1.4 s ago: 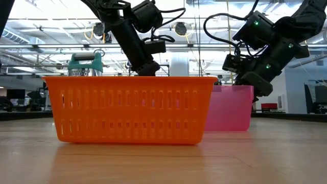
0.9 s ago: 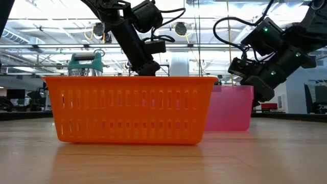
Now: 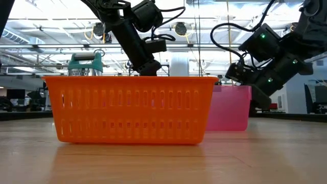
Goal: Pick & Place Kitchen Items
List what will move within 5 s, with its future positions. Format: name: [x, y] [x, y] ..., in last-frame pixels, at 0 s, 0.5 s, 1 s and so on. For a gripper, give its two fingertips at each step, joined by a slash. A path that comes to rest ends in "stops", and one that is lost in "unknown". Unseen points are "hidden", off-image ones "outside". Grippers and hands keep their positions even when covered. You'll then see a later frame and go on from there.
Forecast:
pink plastic bin: [182, 108] [181, 108] [180, 108] [179, 108] [179, 108] [179, 108] [179, 108] [179, 108] [175, 108] stops
robot's right gripper: [224, 121]/[223, 121] [221, 118]/[221, 117] [223, 120]/[223, 120] [218, 115]/[218, 115] [212, 111]/[212, 110] [211, 110]/[211, 109] [211, 111]/[211, 110] [212, 114]/[211, 113] [206, 126]/[206, 125] [211, 120]/[211, 119] [207, 86]/[207, 86]

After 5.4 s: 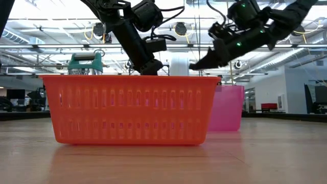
robot's left gripper: [157, 83]/[160, 86] [149, 75]/[152, 77] [137, 80]/[139, 83] [134, 76]/[137, 79] [127, 62]/[130, 65] [113, 61]/[116, 64] [93, 74]/[96, 78] [94, 80]/[100, 82] [98, 83]/[106, 85] [102, 83]/[109, 85] [109, 88]/[111, 88]
robot's right gripper: [192, 68]/[193, 69] [172, 71]/[173, 71] [157, 76]/[158, 76] [155, 78]/[157, 79] [156, 79]/[157, 79] [155, 78]/[158, 79] [154, 76]/[156, 76] stops

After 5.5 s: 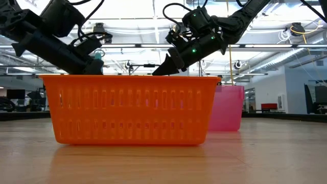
red Froot Loops cereal box: hidden hidden [91, 98] [91, 98] [91, 98] [92, 98] [92, 98] [95, 94] [109, 74] [122, 58] [129, 59]
robot's left gripper: [113, 85]/[113, 85] [113, 69]/[113, 69] [109, 68]/[109, 68] [102, 55]/[103, 55] [85, 72]/[86, 70] [86, 71]/[88, 68] [84, 78]/[86, 76] [89, 78]/[90, 78] [105, 50]/[105, 50] [116, 42]/[116, 41] [128, 40]/[128, 40]
robot's right gripper: [153, 75]/[156, 75] [153, 75]/[156, 75] [147, 64]/[148, 67] [140, 52]/[141, 55] [140, 52]/[141, 55] [141, 54]/[142, 57] [141, 55]/[142, 58] [142, 57]/[143, 60] [145, 65]/[147, 67] [139, 49]/[140, 53] [140, 54]/[143, 58]

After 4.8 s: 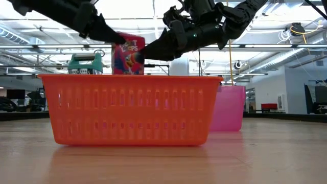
red Froot Loops cereal box: [128, 59] [130, 58] [134, 57] [137, 62] [162, 69] [187, 76] [191, 80] [195, 84] [195, 89] [197, 94] [197, 94]
robot's left gripper: [127, 39]/[127, 39] [128, 40]/[128, 39] [130, 38]/[130, 37] [127, 44]/[127, 44] [116, 48]/[116, 48] [116, 48]/[116, 49] [116, 48]/[117, 48] [116, 48]/[117, 48] [117, 48]/[118, 48] [116, 48]/[117, 48] [115, 59]/[118, 60]
robot's right gripper: [140, 51]/[141, 56] [139, 51]/[142, 54] [138, 44]/[138, 47] [141, 55]/[141, 56] [160, 63]/[160, 64] [188, 61]/[188, 62] [193, 66]/[193, 67] [200, 71]/[199, 72] [203, 69]/[201, 73] [202, 64]/[199, 69] [200, 54]/[197, 59]

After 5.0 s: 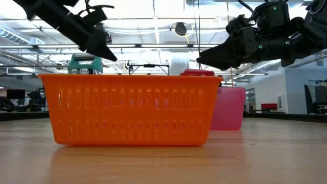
blue Frosted Flakes cereal box: hidden hidden hidden hidden hidden hidden [122, 91] [126, 63] [137, 56] [150, 64] [161, 78]
robot's left gripper: [115, 59]/[118, 60] [115, 68]/[119, 70] [115, 82]/[117, 87] [116, 85]/[118, 88] [116, 88]/[116, 89] [116, 89]/[116, 89] [116, 77]/[116, 77] [116, 52]/[116, 52] [123, 39]/[123, 39] [146, 54]/[146, 54] [153, 68]/[153, 68]
robot's right gripper: [200, 54]/[197, 59] [200, 49]/[197, 55] [200, 47]/[197, 53] [200, 48]/[197, 53] [200, 48]/[197, 54] [200, 48]/[197, 54] [200, 49]/[197, 55] [200, 49]/[197, 55] [200, 48]/[197, 54] [199, 47]/[197, 52] [199, 45]/[197, 51]

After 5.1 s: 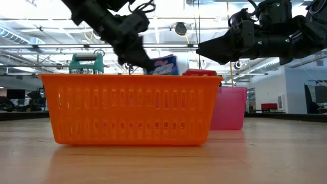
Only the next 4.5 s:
blue Frosted Flakes cereal box: [163, 80] [165, 82] [162, 85] [164, 87] [163, 90] [161, 92] [159, 93] stops
robot's left gripper: [155, 70]/[155, 70] [159, 71]/[160, 70] [159, 70]/[161, 68] [162, 68]/[164, 65] [160, 69]/[163, 65] [157, 61]/[160, 58] [133, 61]/[140, 63] [120, 76]/[127, 78] [117, 87]/[123, 89] [119, 88]/[125, 90]

